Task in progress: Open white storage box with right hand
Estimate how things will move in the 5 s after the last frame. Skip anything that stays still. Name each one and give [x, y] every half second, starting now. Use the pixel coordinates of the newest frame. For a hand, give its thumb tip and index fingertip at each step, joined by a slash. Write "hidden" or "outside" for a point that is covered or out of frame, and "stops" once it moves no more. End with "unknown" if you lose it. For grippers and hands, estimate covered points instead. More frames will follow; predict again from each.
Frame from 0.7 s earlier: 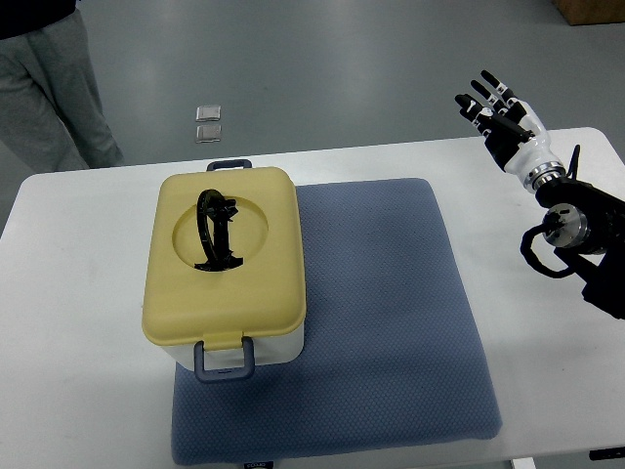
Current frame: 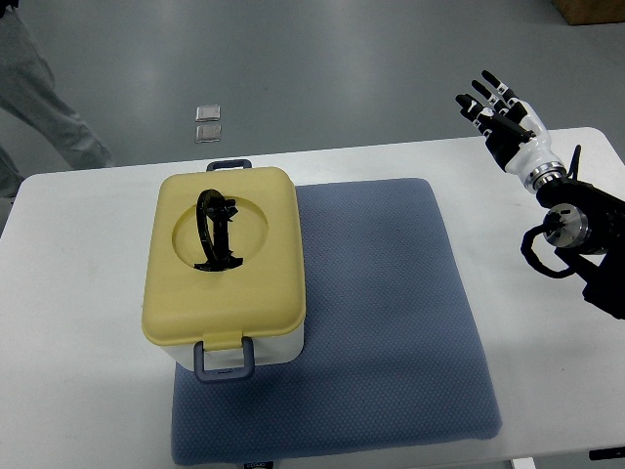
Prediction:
white and black robot hand: [459, 99]/[484, 73] [462, 89]/[488, 63] [465, 79]/[492, 53] [417, 64]/[430, 30] [338, 48]/[328, 0] [219, 160]/[113, 99] [225, 223]/[117, 205] [231, 232]/[149, 221] [231, 224]/[174, 223] [229, 219]/[187, 225] [226, 218]/[199, 227]

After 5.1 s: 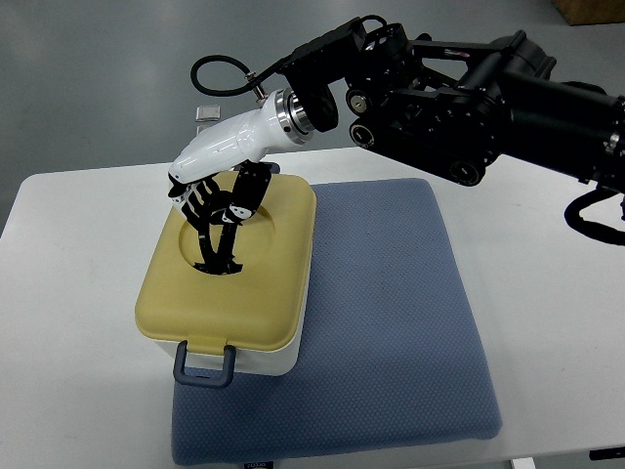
yellow lid with black handle: [227, 261] [228, 240] [333, 147] [430, 163] [411, 210] [393, 257] [386, 272] [381, 267] [380, 262] stops
white and black robot hand: [226, 218]/[202, 228] [226, 196]/[200, 206] [343, 90]/[317, 97] [447, 115]/[420, 116] [423, 169]/[398, 171] [399, 222]/[375, 226] [391, 243]/[368, 247] [392, 241]/[346, 212] [390, 228]/[326, 173] [407, 141]/[397, 77] [460, 97]/[488, 50]

